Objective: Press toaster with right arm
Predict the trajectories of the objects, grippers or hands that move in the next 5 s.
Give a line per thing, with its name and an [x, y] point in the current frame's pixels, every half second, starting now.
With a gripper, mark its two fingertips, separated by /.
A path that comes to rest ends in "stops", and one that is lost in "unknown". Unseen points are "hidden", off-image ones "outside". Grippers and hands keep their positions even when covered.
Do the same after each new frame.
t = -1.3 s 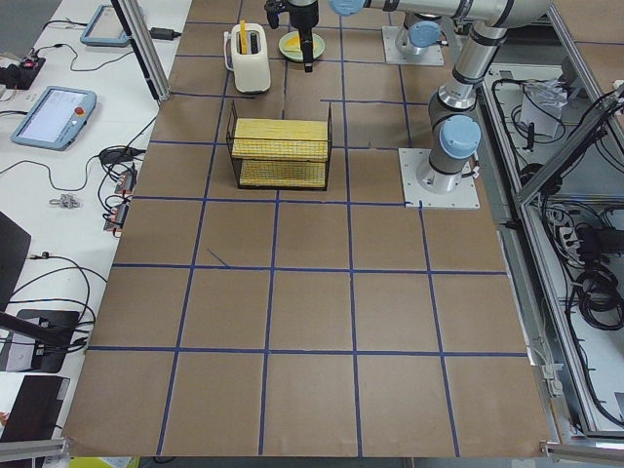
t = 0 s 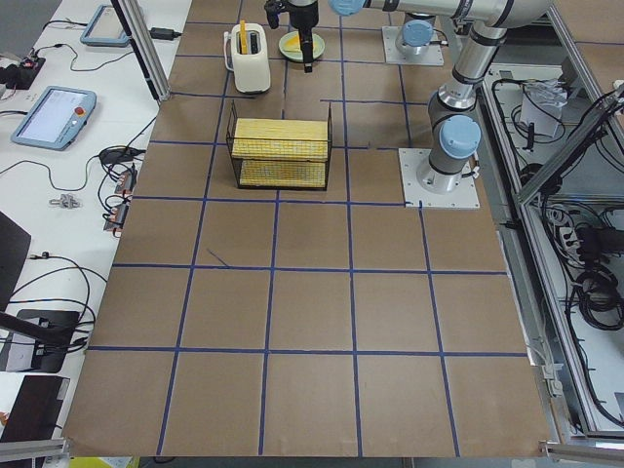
left gripper: outside outside outside [247, 14]/[249, 14] [246, 18]/[248, 18] [246, 24]/[248, 24] [246, 29]/[248, 29] [245, 31]/[247, 31] [244, 32]/[246, 32] [243, 31]/[245, 31] outside

